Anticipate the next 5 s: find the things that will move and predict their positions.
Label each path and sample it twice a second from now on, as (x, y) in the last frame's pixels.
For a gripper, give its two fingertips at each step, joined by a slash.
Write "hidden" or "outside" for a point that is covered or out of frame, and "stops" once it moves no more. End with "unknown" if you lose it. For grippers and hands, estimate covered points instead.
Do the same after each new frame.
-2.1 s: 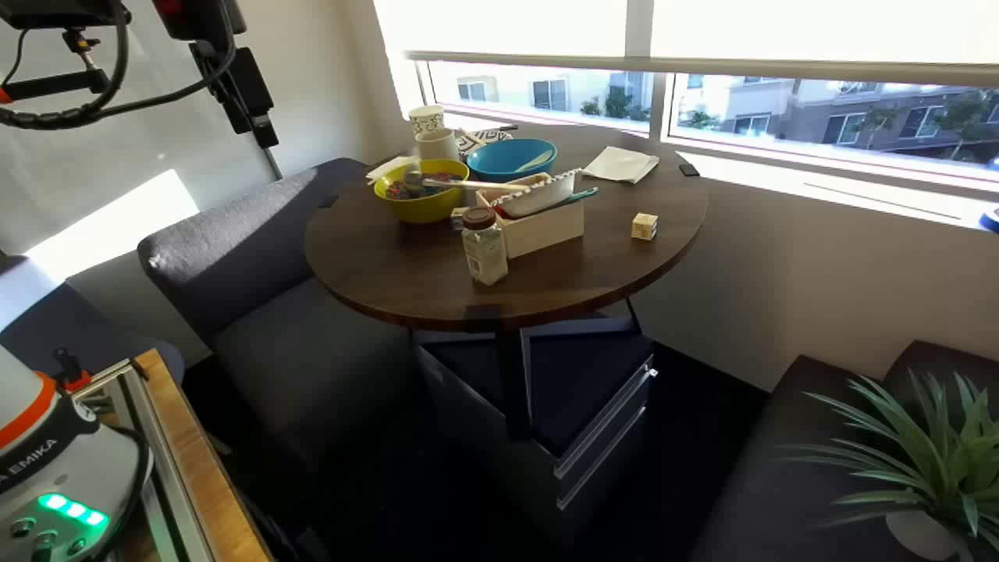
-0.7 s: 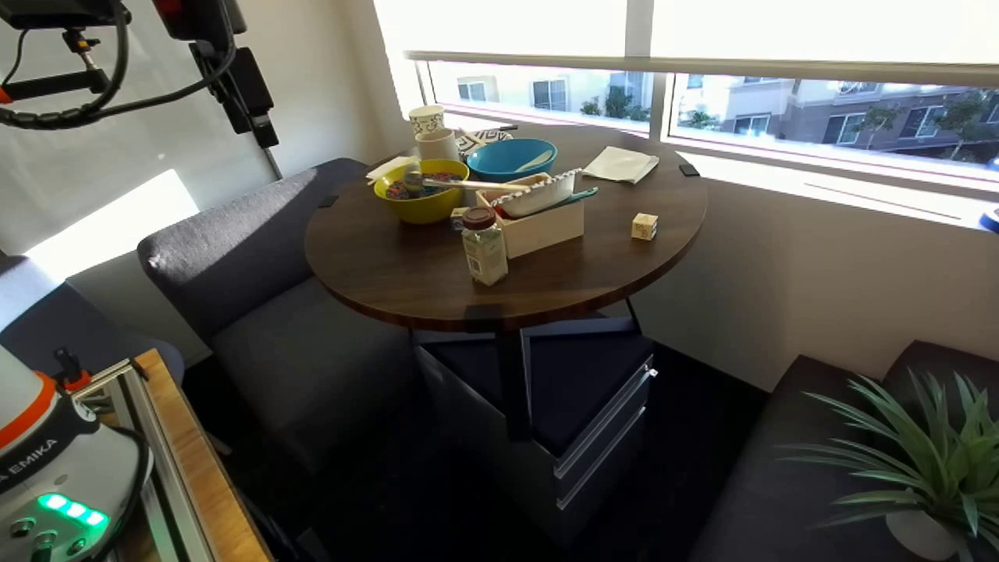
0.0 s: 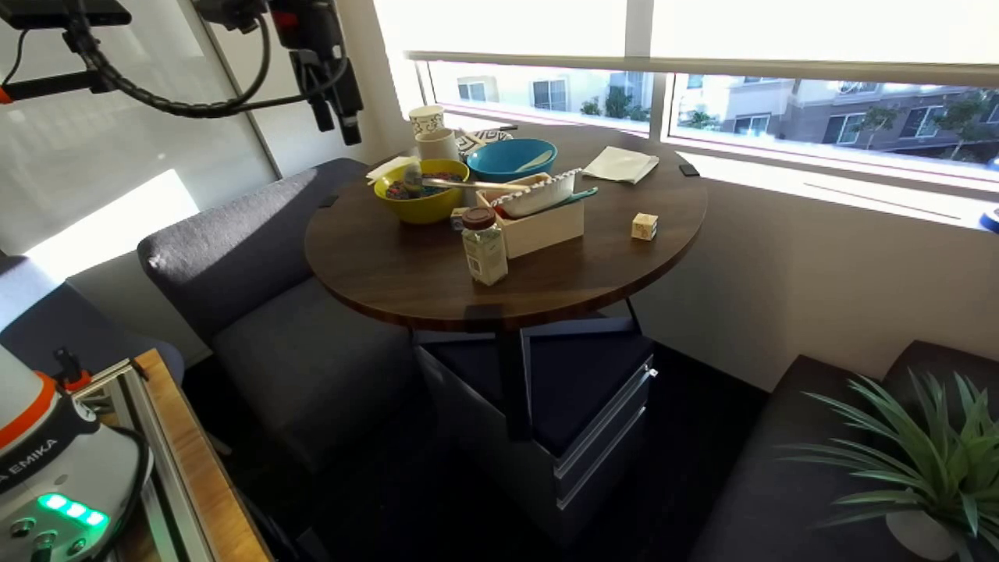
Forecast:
gripper: (353, 144)/(328, 132) (424, 165)/(399, 152) (452, 165)/(443, 158) (446, 167)/(446, 154) (447, 169)/(448, 155) (439, 181)/(445, 171) (439, 192)/(443, 188) (438, 193)/(441, 190) (437, 194)/(439, 192) (438, 192)/(438, 192) (435, 178)/(436, 178)

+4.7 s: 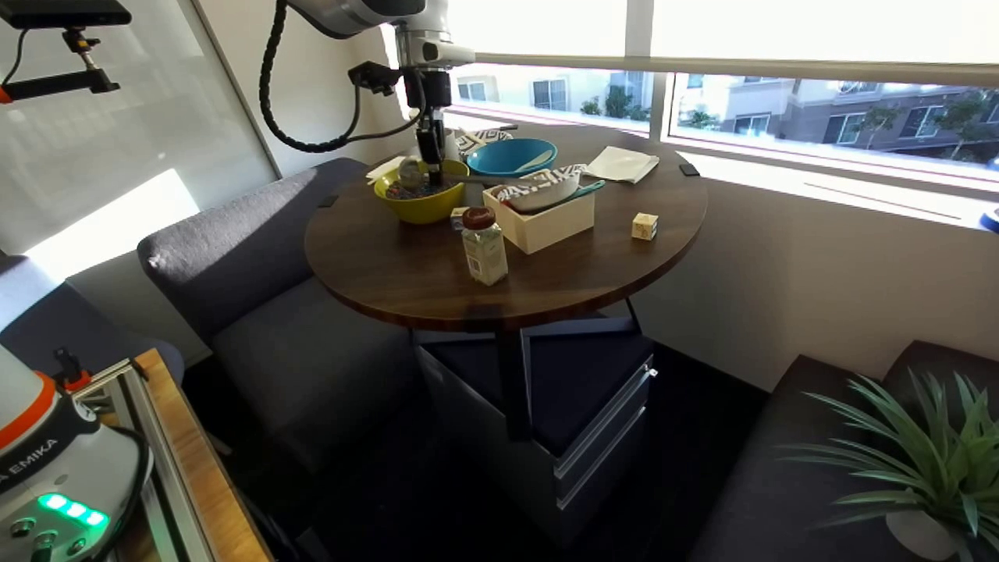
gripper: (437, 187)/(438, 186) (435, 173)/(436, 173) (435, 162)/(436, 162) (429, 153)/(430, 153) (426, 154)/(426, 154) (450, 149)/(449, 148) (417, 128)/(416, 128) (376, 133)/(374, 132) (378, 137)/(377, 136) (383, 137)/(381, 137) (395, 138)/(387, 136)

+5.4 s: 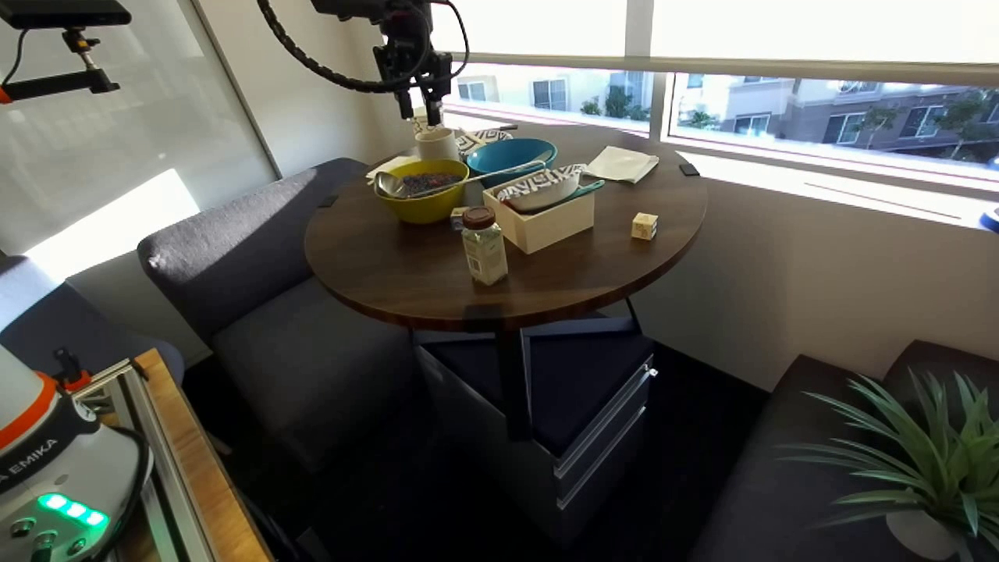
gripper: (435, 126)/(410, 120) (463, 142)/(437, 122) (462, 181)/(449, 144) (463, 182)/(450, 142) (470, 193)/(459, 156) (469, 190)/(463, 171) (468, 197)/(463, 181) (469, 194)/(464, 182) (471, 189)/(468, 180) stops

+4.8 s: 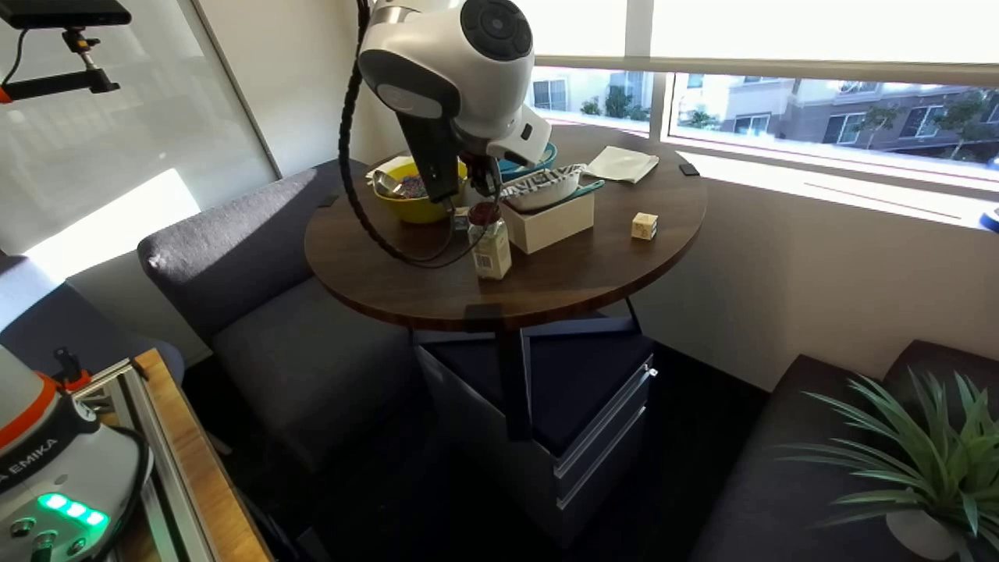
metal ladle: (451, 181) (452, 182) (453, 182) (454, 182) (456, 181) (457, 179) (458, 178) (457, 174) (453, 160) (450, 146) (448, 152)
gripper: (474, 188)/(471, 181) (473, 185)/(471, 181) (474, 184)/(472, 181) (475, 180)/(474, 178) (476, 178)/(475, 175) (475, 168)/(474, 165) (471, 163)/(470, 161) (471, 164)/(470, 161) (461, 150)/(460, 147) (468, 130)/(467, 127) (470, 143)/(468, 141)

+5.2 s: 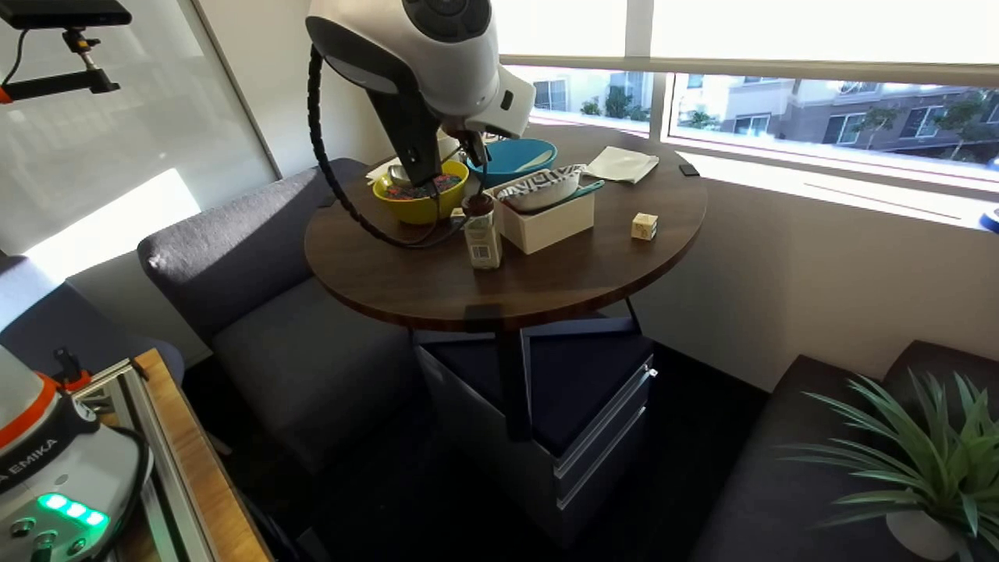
metal ladle: (446, 155) (446, 157) (446, 150) (443, 121) (450, 105) (451, 100) (442, 99) (434, 97) (428, 96) (418, 101) (411, 105)
gripper: (466, 149)/(464, 146) (462, 152)/(461, 150) (463, 141)/(462, 140) (460, 113)/(459, 112) (466, 85)/(465, 84) (459, 74)/(457, 73) (454, 73)/(452, 73) (435, 58)/(433, 59) (425, 56)/(424, 58) (410, 78)/(408, 79) (406, 83)/(404, 84)

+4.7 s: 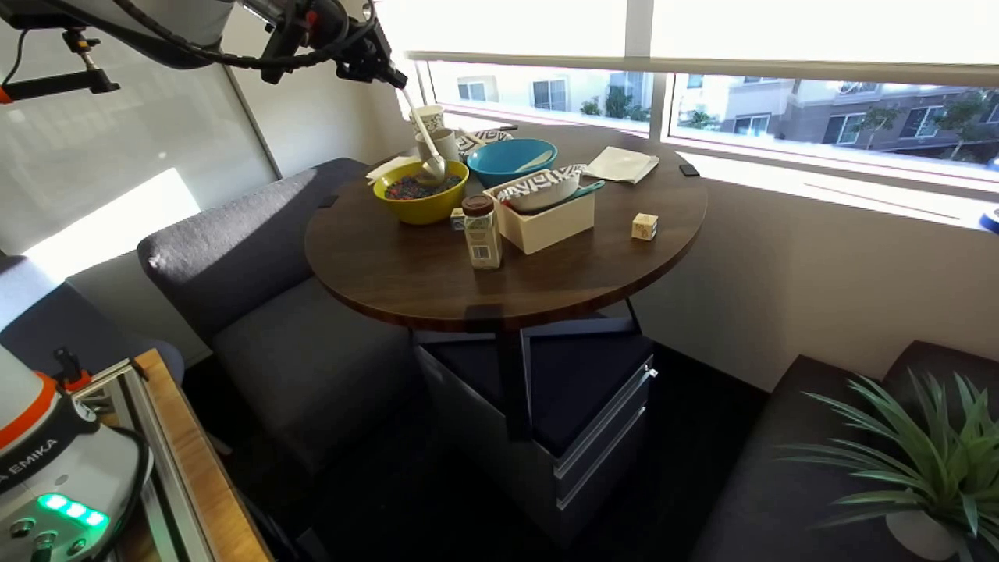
metal ladle: (409, 108) (412, 103) (410, 100) (409, 113) (412, 123) (412, 123) (414, 123) (417, 122) (419, 120) stops
gripper: (405, 83)/(404, 84) (406, 77)/(405, 79) (401, 71)/(400, 72) (400, 90)/(399, 92) (404, 103)/(404, 105) (404, 104)/(403, 106) (407, 104)/(406, 106) (410, 105)/(410, 106) (416, 102)/(415, 103) (420, 101)/(419, 102) (425, 100)/(424, 101)

